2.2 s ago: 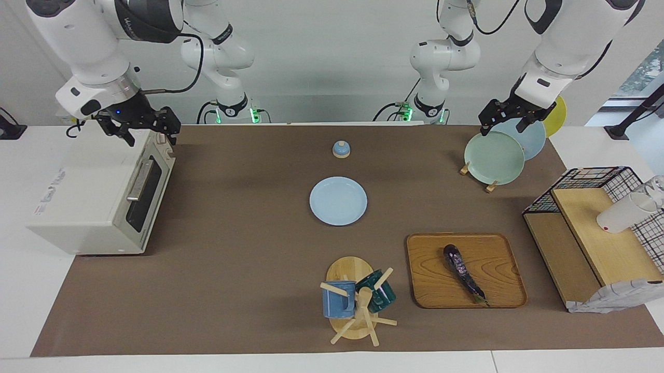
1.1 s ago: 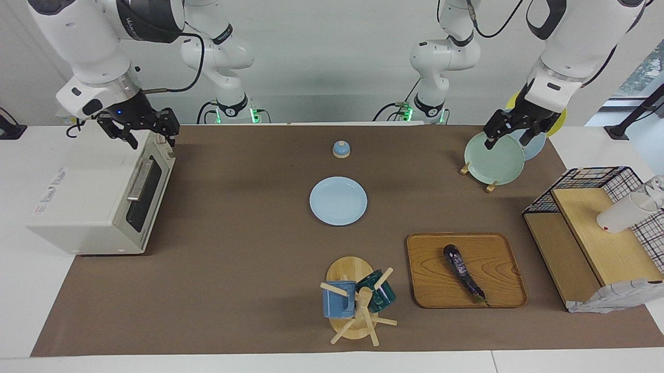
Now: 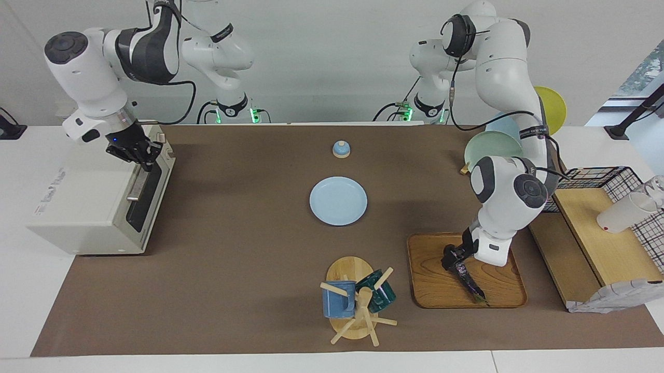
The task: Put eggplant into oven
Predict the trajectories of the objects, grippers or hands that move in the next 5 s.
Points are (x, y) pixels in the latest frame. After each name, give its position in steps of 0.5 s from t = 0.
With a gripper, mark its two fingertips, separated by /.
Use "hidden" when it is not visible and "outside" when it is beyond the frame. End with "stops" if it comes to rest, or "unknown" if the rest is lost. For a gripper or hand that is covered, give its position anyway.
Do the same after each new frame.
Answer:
purple eggplant: (464, 273) (464, 273) (465, 271) (471, 267) (477, 262) (453, 234) (414, 200) (351, 188) (343, 197) (341, 202) (339, 202)
oven door with glass window: (146, 196) (146, 196) (146, 196) (149, 196) (153, 196) (164, 200) (177, 206) stops
robot's left gripper: (448, 267)/(470, 255) (446, 270)/(466, 255) (447, 268)/(465, 255) (453, 266)/(463, 260) (461, 244)/(471, 238) (444, 216)/(455, 211) (379, 184)/(392, 181) (337, 181)/(349, 180) (331, 193)/(343, 192) (330, 194)/(345, 194) (364, 191)/(393, 188)
robot's right gripper: (148, 169)/(149, 169) (145, 171)/(145, 171) (146, 171)/(147, 171) (149, 172)/(150, 173) (174, 186)/(174, 186) (198, 204)/(198, 204) (208, 213)/(208, 213) (214, 215)/(214, 215) (244, 212)/(245, 212) (241, 210)/(250, 210) (251, 206)/(271, 204)

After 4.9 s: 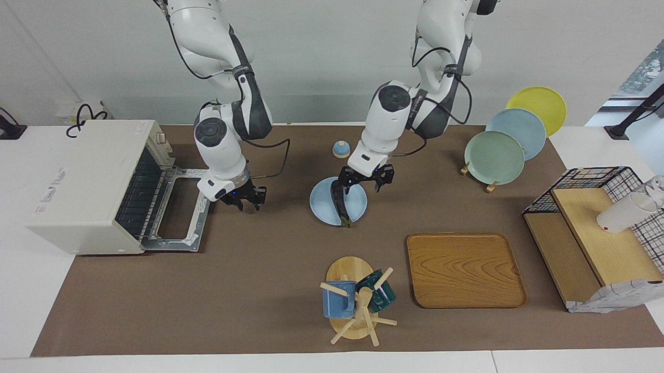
purple eggplant: (339, 202) (339, 202) (339, 202) (338, 201) (332, 197) (300, 201) (225, 202) (179, 198) (142, 199) stops
light blue plate: (338, 201) (338, 201) (338, 201) (337, 200) (330, 196) (300, 201) (225, 199) (180, 196) (143, 197) stops
robot's left gripper: (348, 194)/(376, 192) (419, 181)/(450, 178) (470, 165)/(502, 162) (483, 138)/(518, 135) (482, 143)/(516, 141) (491, 140)/(525, 138) (491, 140)/(525, 138) (489, 141)/(524, 139) (496, 141)/(530, 138) stops
robot's right gripper: (242, 209)/(257, 209) (303, 185)/(331, 182) (350, 185)/(377, 183) (352, 194)/(372, 192) (354, 195)/(356, 194) (329, 198)/(330, 198) (253, 194)/(254, 194) (195, 188)/(196, 188) (173, 187)/(174, 187) (172, 188)/(176, 188) (181, 188)/(193, 185)

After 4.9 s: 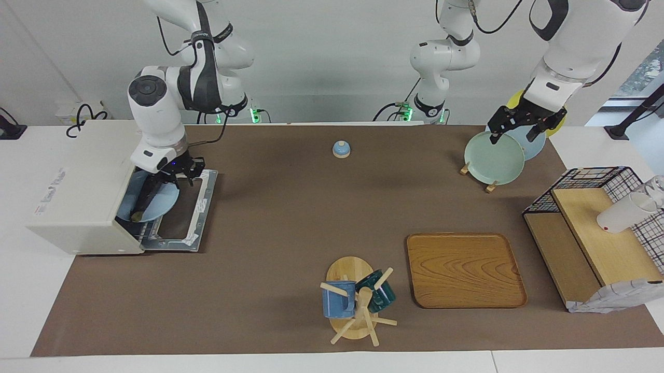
light blue plate: (146, 196) (146, 196) (146, 196) (146, 196) (146, 196) (146, 196) (141, 194) (125, 194) stops
oven door with glass window: (181, 209) (181, 209) (181, 209) (181, 209) (181, 209) (180, 209) (176, 206) (149, 196) stops
robot's right gripper: (177, 187)/(190, 184) (213, 206)/(214, 206) (217, 211)/(218, 211) (213, 211)/(213, 211) (211, 211)/(211, 211) (211, 211)/(211, 211) (189, 200)/(189, 200) (138, 186)/(138, 186) (139, 171)/(140, 171) (155, 156)/(163, 154) (146, 156)/(182, 148)

